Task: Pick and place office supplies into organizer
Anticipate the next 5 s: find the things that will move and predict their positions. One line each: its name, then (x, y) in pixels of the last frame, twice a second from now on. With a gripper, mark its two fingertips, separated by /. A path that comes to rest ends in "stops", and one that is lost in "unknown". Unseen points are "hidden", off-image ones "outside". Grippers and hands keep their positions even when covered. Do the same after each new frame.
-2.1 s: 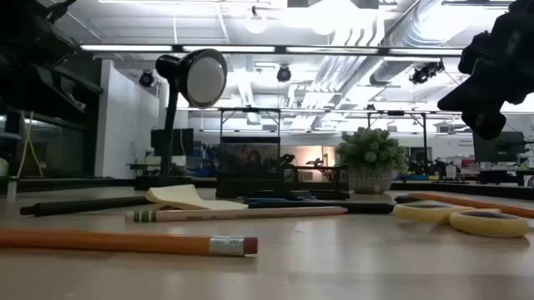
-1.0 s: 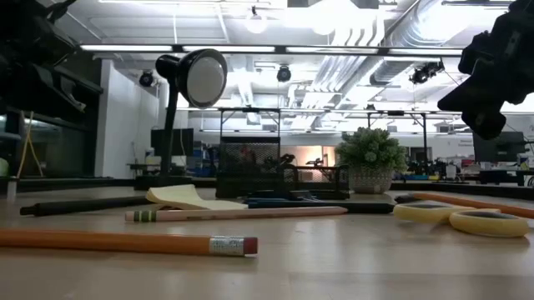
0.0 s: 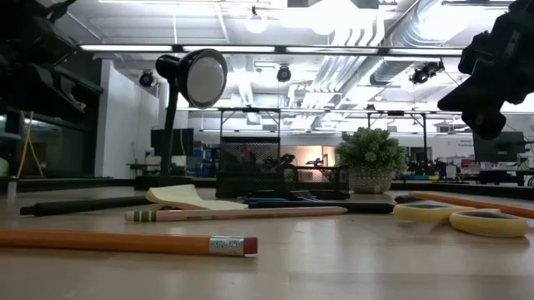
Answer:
robot's left gripper: (78, 115)/(78, 115) (94, 119)/(94, 119) (130, 45)/(130, 45) outside outside outside outside outside outside outside outside
robot's right gripper: (440, 108)/(440, 109) (440, 108)/(439, 109) (424, 42)/(424, 43) outside outside outside outside outside outside outside (297, 13)/(297, 14)

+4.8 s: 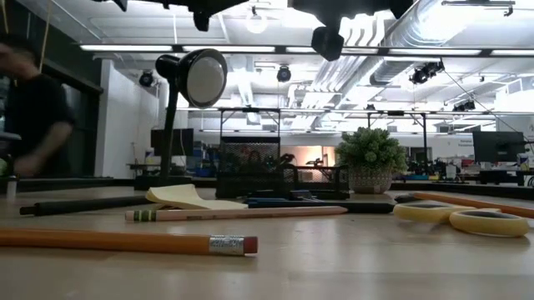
orange pencil: (474, 204) (474, 204) (474, 204) (474, 204) (474, 204) (474, 204) (474, 204) (474, 204) (474, 204) (477, 197) (435, 152)
robot's right gripper: (292, 5)/(292, 7) (319, 34)/(319, 36) (367, 90)/(367, 91) (420, 153)/(420, 153) (417, 181)/(430, 183) (412, 195)/(428, 194) (410, 195)/(422, 194) (422, 196)/(437, 193) (430, 214)/(444, 210) (435, 214)/(437, 214) (384, 158)/(385, 157)

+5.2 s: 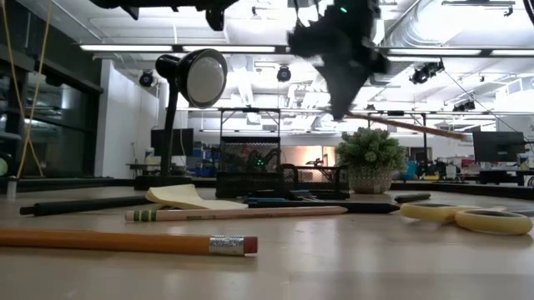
orange pencil: (406, 126) (299, 99) (246, 85) (244, 122) (243, 134) (230, 143) stops
robot's left gripper: outside outside outside outside outside outside outside outside (146, 18)/(146, 18) outside (91, 63)/(91, 63)
robot's right gripper: (339, 121)/(340, 121) (275, 82)/(276, 82) (234, 56)/(235, 56) (236, 89)/(238, 90) (237, 101)/(241, 103) (223, 93)/(235, 102) (258, 20)/(263, 32) (316, 40)/(318, 56) (362, 89)/(360, 107) (366, 93)/(362, 110) (367, 93)/(364, 110)

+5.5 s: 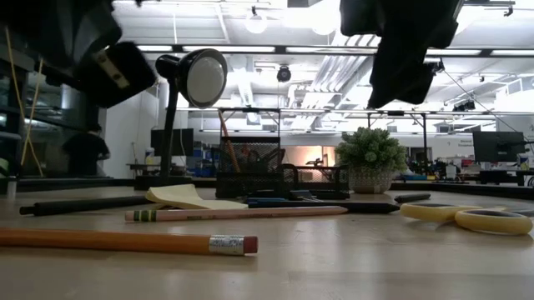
light wooden pencil with green band: (236, 213) (236, 213) (236, 213) (236, 213) (236, 213) (236, 213) (237, 214) (238, 214) (239, 214) (240, 205) (241, 169)
robot's left gripper: (58, 46)/(58, 45) (125, 92)/(124, 92) (127, 159)/(127, 159) (129, 181)/(117, 177) (140, 194)/(130, 194) (140, 200)/(132, 200) (146, 200)/(140, 201) (150, 211)/(144, 212) (139, 230)/(132, 233) (128, 227)/(128, 227) (139, 162)/(139, 162)
robot's right gripper: (373, 86)/(372, 106) (375, 91)/(373, 110) (366, 99)/(364, 114) (370, 106)/(366, 119) (370, 109)/(366, 120) (369, 109)/(366, 120) (368, 110)/(365, 120) (367, 110)/(364, 120) (367, 110)/(364, 120) (364, 110)/(361, 120) (365, 105)/(362, 115)

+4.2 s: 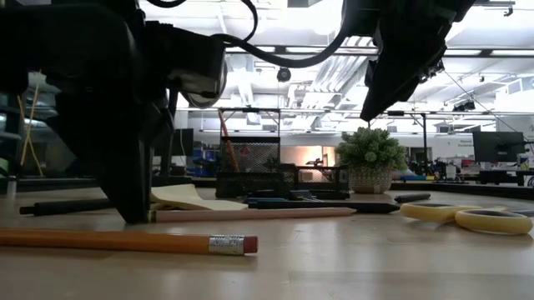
light wooden pencil with green band: (241, 214) (239, 198) (242, 149) (244, 114) (247, 78) (241, 75) (232, 83) (228, 90) (226, 96) (227, 99) (230, 106)
robot's left gripper: (134, 232)/(131, 233) (125, 198)/(125, 199) (140, 155)/(140, 155) (145, 127)/(145, 127) (192, 70)/(192, 70) (196, 59)/(196, 59) (198, 59)/(198, 59) (201, 65)/(201, 65) (201, 66)/(201, 66) (200, 69)/(200, 69) (202, 77)/(202, 77)
robot's right gripper: (366, 110)/(363, 120) (364, 111)/(361, 120) (371, 90)/(368, 101) (370, 10)/(368, 27) (371, 5)/(369, 23) stops

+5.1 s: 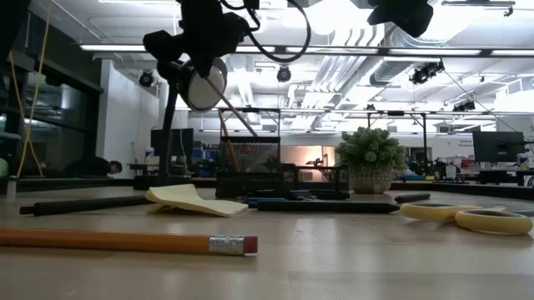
light wooden pencil with green band: (231, 107) (232, 113) (238, 141) (240, 152) (240, 152) (240, 152) (240, 152) (240, 152) hidden hidden hidden
robot's left gripper: (202, 77)/(202, 77) (202, 77)/(201, 78) (203, 80)/(198, 81) (202, 78)/(196, 80) (187, 43)/(182, 42) (69, 23)/(60, 20) outside outside outside outside outside
robot's right gripper: (369, 5)/(367, 22) (369, 5)/(367, 22) (369, 5)/(367, 22) (369, 5)/(367, 22) (370, 1)/(367, 19) outside (361, 20)/(345, 60) (222, 59)/(240, 94) (215, 212)/(236, 211) (232, 215)/(246, 209) (229, 214)/(242, 210)

